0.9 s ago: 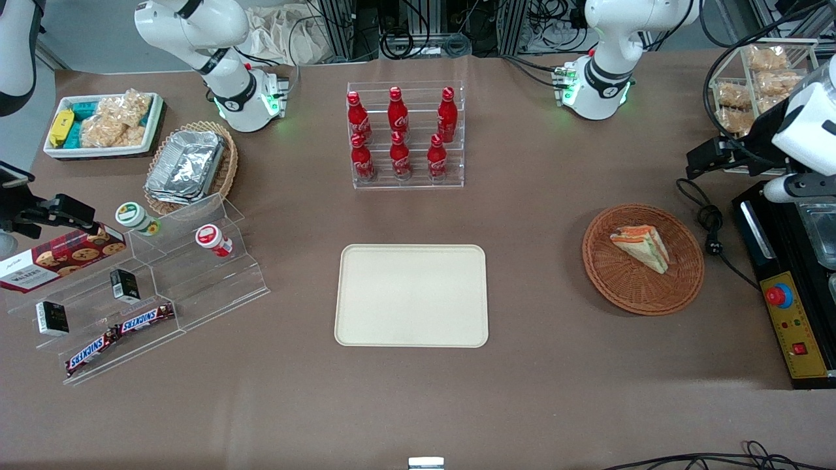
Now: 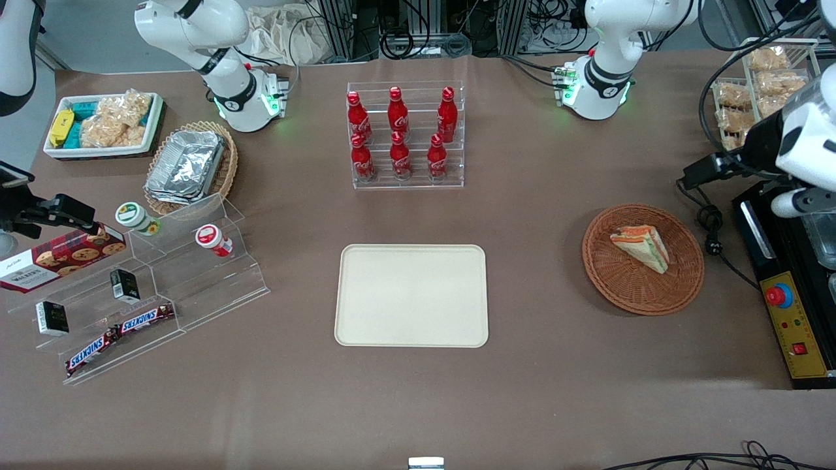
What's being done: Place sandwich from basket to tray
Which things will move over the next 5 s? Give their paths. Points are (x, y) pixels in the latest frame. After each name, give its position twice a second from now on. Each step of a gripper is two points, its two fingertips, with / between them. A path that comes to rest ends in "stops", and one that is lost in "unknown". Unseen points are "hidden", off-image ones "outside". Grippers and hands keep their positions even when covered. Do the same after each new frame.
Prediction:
wrapped triangular sandwich: (643, 247) (643, 247) (643, 247) (643, 247) (643, 247) (643, 247) (642, 248) (636, 256) (547, 262) (487, 272) (467, 280)
gripper: (689, 196)/(739, 183) (682, 235)/(718, 213) (655, 257)/(680, 232) (643, 259)/(662, 231) (642, 257)/(660, 229) (638, 257)/(655, 231) (644, 252)/(651, 242) (632, 256)/(639, 249) (537, 247)/(545, 243) (479, 265)/(487, 264) (460, 272)/(473, 272)

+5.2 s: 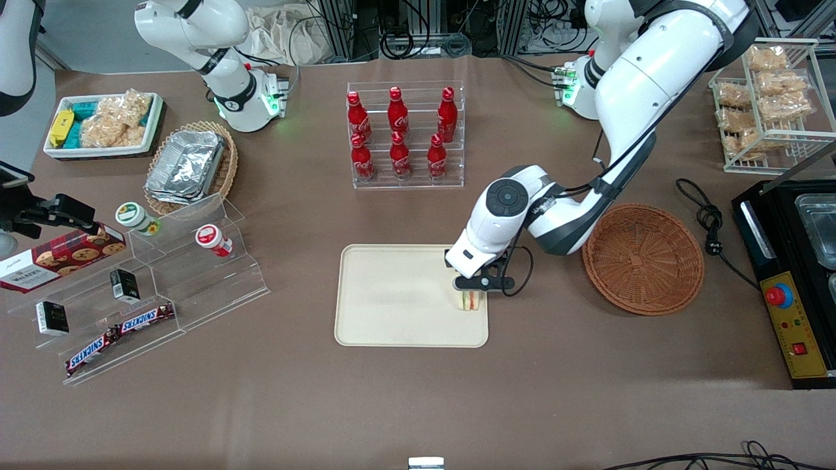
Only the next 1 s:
gripper: (456, 275)/(480, 275) (484, 284)/(523, 273) (548, 252)/(591, 238)

